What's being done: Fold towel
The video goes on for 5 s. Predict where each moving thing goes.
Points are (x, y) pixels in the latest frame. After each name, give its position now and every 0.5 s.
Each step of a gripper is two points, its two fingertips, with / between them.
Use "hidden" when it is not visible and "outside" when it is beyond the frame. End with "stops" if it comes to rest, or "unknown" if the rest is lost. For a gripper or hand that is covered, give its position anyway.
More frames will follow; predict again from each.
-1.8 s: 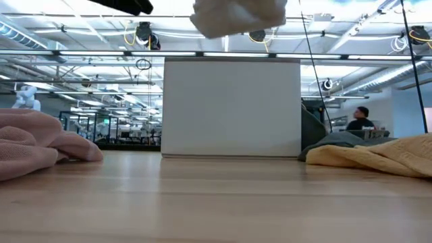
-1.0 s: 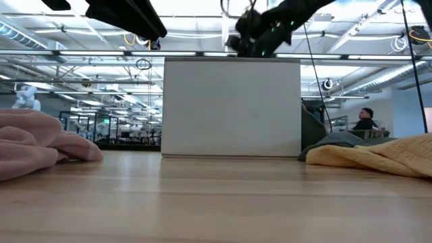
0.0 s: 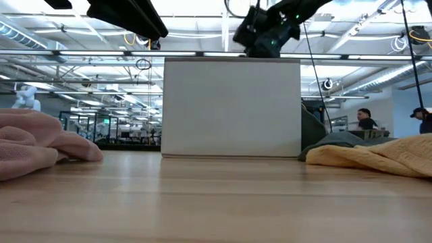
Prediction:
pink towel with white grid lines: (34, 143) (34, 143) (34, 143) (34, 143) (34, 143) (34, 143) (39, 143) (84, 95) stops
robot's left gripper: (165, 34)/(157, 37) (165, 34)/(157, 37) (161, 36)/(150, 37) (142, 78)/(129, 81) (94, 116)/(84, 119) (87, 157)/(80, 160) (100, 157)/(100, 157) outside outside outside outside
robot's right gripper: (233, 81)/(228, 83) (245, 22)/(238, 29) outside/(276, 3) outside/(280, 26) (290, 51)/(259, 70) (290, 117)/(252, 132) (287, 96)/(247, 113) (255, 88)/(228, 101) (234, 57)/(216, 71) (210, 51)/(205, 61) (195, 82)/(197, 84)

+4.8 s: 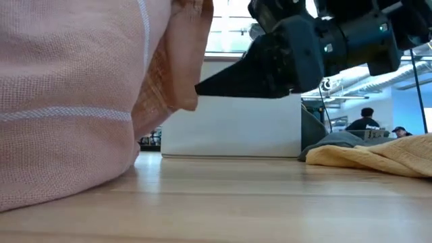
pink towel with white grid lines: (84, 91) (87, 92) (89, 93) (92, 96) (103, 111) (144, 130) (170, 144) (175, 151) (175, 152) (177, 151) (184, 150)
robot's left gripper: outside outside outside outside (192, 30)/(192, 30) (192, 63)/(184, 58) (173, 115)/(166, 116) (164, 139)/(144, 142) (167, 149)/(153, 149) (144, 152)/(132, 153) (100, 157)/(83, 153)
robot's right gripper: (197, 89)/(199, 89) (194, 81)/(197, 84) (191, 76)/(192, 80) (195, 104)/(196, 107) (212, 136)/(212, 136) (327, 186)/(327, 186) (427, 160)/(427, 160) outside outside outside outside

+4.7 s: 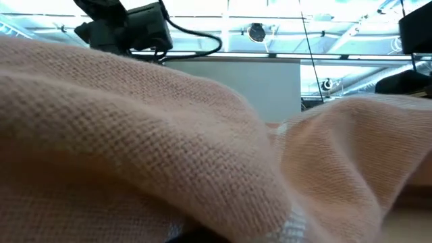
pink towel with white grid lines: (182, 150) (185, 150) (188, 150) (187, 150) (180, 122) (149, 85) (184, 74) (225, 69) (232, 73) (230, 74) (225, 89)
robot's left gripper: (129, 146)/(114, 144) (105, 164)/(89, 160) (93, 166)/(88, 165) (108, 127)/(107, 127) outside outside outside outside outside outside outside
robot's right gripper: outside outside outside outside (374, 32)/(374, 32) outside outside outside outside outside outside

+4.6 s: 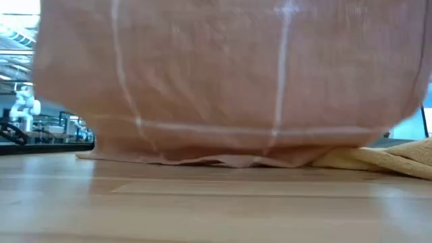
pink towel with white grid lines: (229, 74) (224, 92) (219, 111) (217, 134) (221, 165) (223, 180) (220, 174) (213, 169) (206, 162) (206, 162) (217, 176)
robot's left gripper: outside outside outside outside (80, 60)/(80, 60) (101, 96)/(101, 96) (106, 98)/(106, 98) (84, 56)/(84, 56) (69, 43)/(69, 43) (67, 49)/(67, 49) (79, 95)/(77, 95)
robot's right gripper: outside outside outside outside outside (402, 64)/(402, 64) (344, 94)/(344, 94) (324, 102)/(324, 102) (318, 111)/(318, 111) (309, 111)/(309, 111) (314, 114)/(313, 113)

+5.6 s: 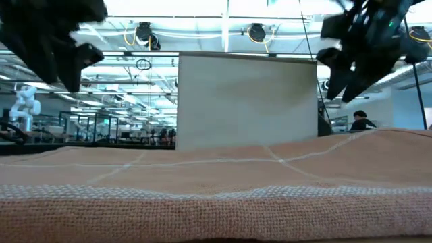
robot's left gripper: (73, 92)/(50, 85) outside outside outside outside outside outside outside outside outside outside
robot's right gripper: (343, 103)/(329, 100) outside/(387, 47) outside outside outside outside outside outside outside outside outside

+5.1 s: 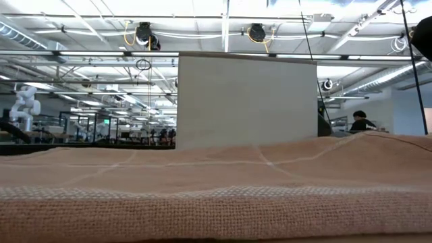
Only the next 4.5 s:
pink towel with white grid lines: (221, 189) (221, 189) (221, 188) (203, 127) (193, 72) (212, 45) (218, 52) (216, 82) (216, 163) (221, 191)

